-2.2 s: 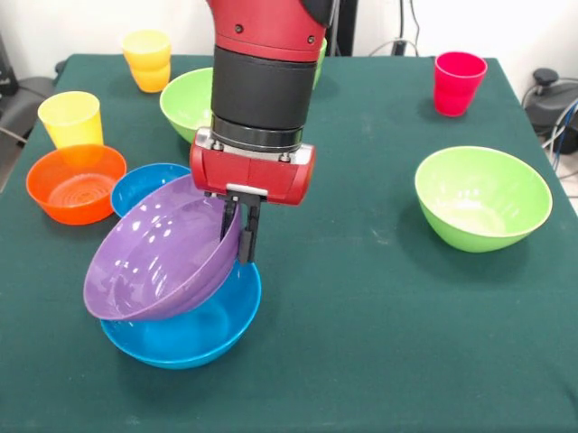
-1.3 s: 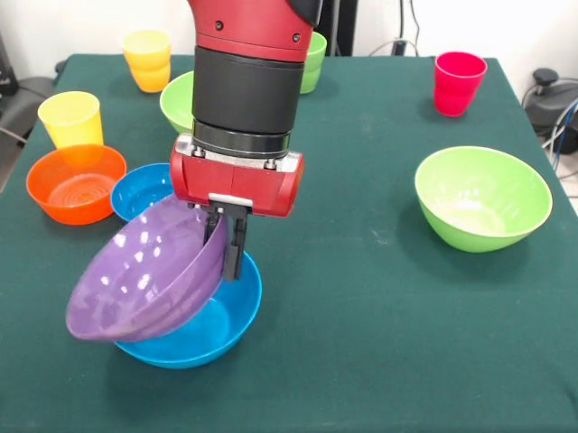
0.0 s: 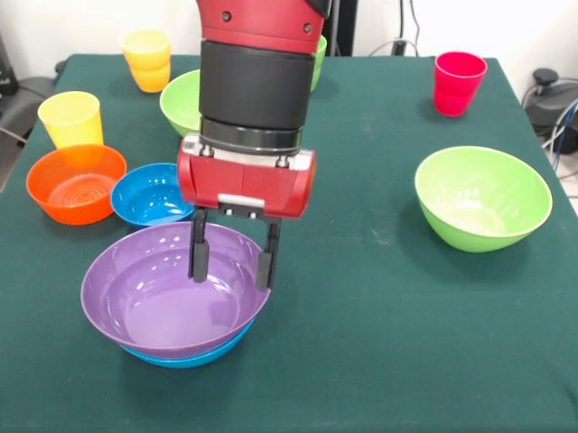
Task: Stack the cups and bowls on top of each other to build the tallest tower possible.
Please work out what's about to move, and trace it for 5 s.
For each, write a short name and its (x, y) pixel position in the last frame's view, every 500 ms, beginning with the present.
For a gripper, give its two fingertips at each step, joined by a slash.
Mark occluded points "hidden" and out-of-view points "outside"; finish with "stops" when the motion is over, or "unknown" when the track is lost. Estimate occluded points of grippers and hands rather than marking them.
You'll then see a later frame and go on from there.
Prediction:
small blue bowl: (157, 197) (157, 197) (157, 197) (157, 197) (157, 197) (157, 197) (157, 197) (157, 197) (157, 197) (162, 195) (168, 189)
gripper: (260, 287)/(212, 280) (280, 226)/(232, 220) (278, 206)/(231, 199) (249, 198)/(207, 191) (213, 180)/(175, 173) (201, 179)/(164, 172) (213, 189)/(178, 184) (214, 194)/(180, 189) (217, 197)/(185, 193) (222, 201)/(191, 198) (223, 201)/(192, 198)

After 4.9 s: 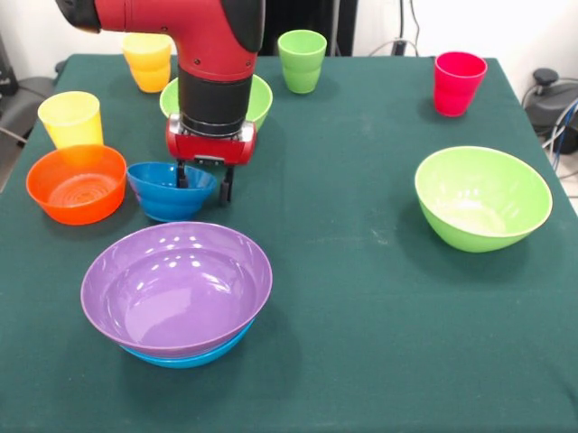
small blue bowl: (171, 190) (159, 182) (146, 189) (144, 198) (157, 196) (168, 189) (170, 185) (168, 178) (167, 165) (155, 167) (138, 185)
orange bowl: (77, 184) (69, 185) (58, 186) stops
gripper: (223, 201)/(192, 198) (195, 200)/(189, 199) (188, 204)/(183, 204) (188, 203)/(188, 203) (207, 203)/(207, 203) (216, 192)/(216, 192) (217, 189)/(217, 189) (213, 180)/(213, 180) (220, 165)/(220, 165) (206, 175)/(206, 175) (196, 196)/(196, 196)

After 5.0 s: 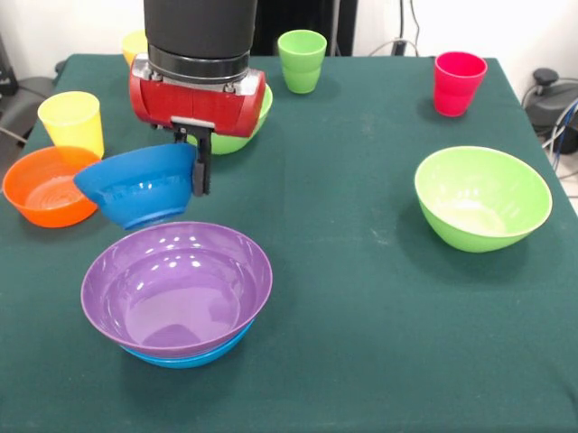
small blue bowl: (138, 185) (148, 207) (172, 229) (192, 249) (195, 259) (191, 262) (189, 263) (175, 268) (151, 274) (140, 272) (142, 266)
gripper: (196, 187)/(196, 187) (204, 210)/(204, 210) (226, 233)/(226, 233) (244, 250)/(244, 250) (246, 262)/(246, 262) (243, 264)/(243, 264) (242, 265)/(242, 265) (232, 267)/(232, 267) (207, 273)/(207, 273) (195, 271)/(195, 271) (196, 268)/(196, 268)

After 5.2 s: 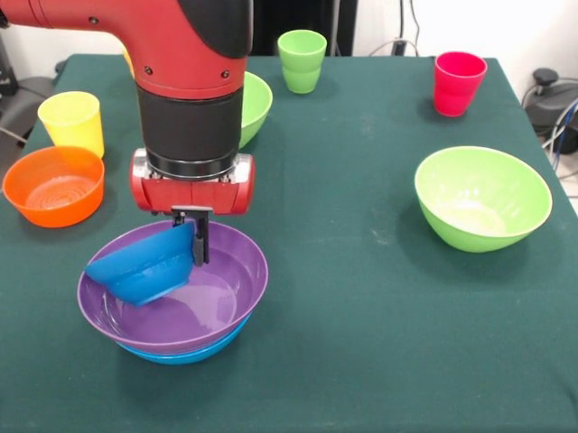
small blue bowl: (143, 263) (141, 257) (141, 257) (157, 243) (197, 253) (195, 251) (194, 249) (194, 249) (195, 251) (198, 252) (202, 253)
gripper: (197, 263)/(197, 263) (196, 257)/(196, 257) (196, 257)/(196, 257) (212, 240)/(212, 240) (240, 222)/(199, 221) (243, 216)/(202, 216) (243, 214)/(203, 213) (244, 206)/(203, 205) (265, 206)/(224, 206) (281, 217)/(241, 218) (280, 219)/(240, 220)

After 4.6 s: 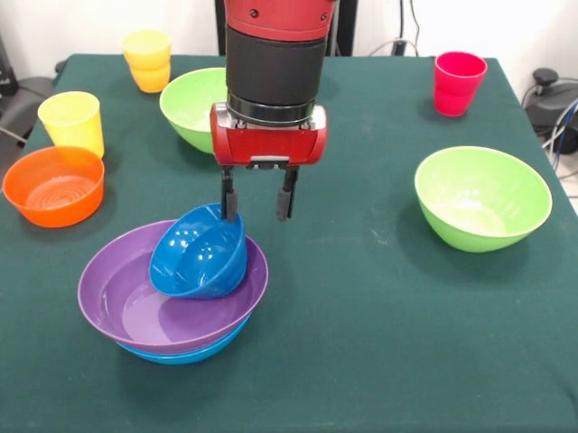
purple bowl: (172, 287) (172, 287) (172, 287) (172, 287) (171, 287) (158, 289) (156, 286) (156, 286) (155, 287) (149, 290) (141, 293)
large blue bowl: (176, 303) (176, 303) (176, 303) (176, 303) (174, 304) (161, 306) (160, 304) (160, 304) (158, 305) (152, 307) (144, 310)
small blue bowl: (199, 252) (203, 253) (201, 253) (201, 253) (199, 252) (190, 248) (188, 253) (188, 253) (183, 255) (170, 261) (156, 265)
gripper: (281, 218)/(242, 219) (279, 219)/(240, 220) (278, 219)/(239, 220) (273, 229)/(234, 229) (268, 240)/(229, 241) (238, 247)/(238, 247) (239, 251)/(239, 251) (239, 251)/(239, 251) (236, 252)/(236, 252) (225, 262)/(225, 262) (210, 266)/(210, 266)

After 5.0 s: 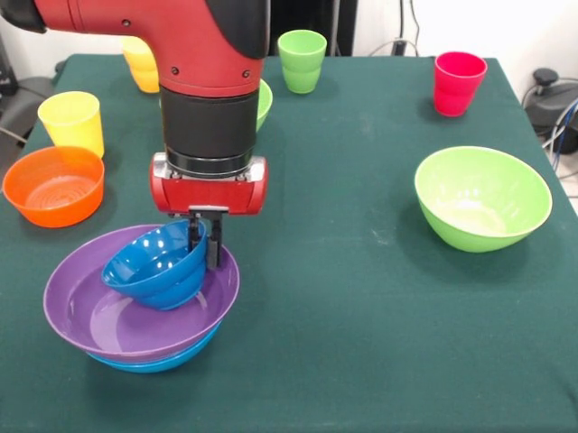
purple bowl: (141, 293) (125, 299) stops
large blue bowl: (144, 310) (131, 316) stops
small blue bowl: (156, 265) (136, 270) (132, 270) (133, 270) (134, 272) (137, 272) (138, 273) (139, 273) stops
gripper: (211, 266)/(211, 266) (193, 269)/(193, 269) (187, 269)/(187, 269) (187, 269)/(187, 269) (190, 276)/(190, 276) (192, 276)/(192, 276) (192, 278)/(192, 278) (194, 278)/(194, 278) (196, 277)/(196, 277) stops

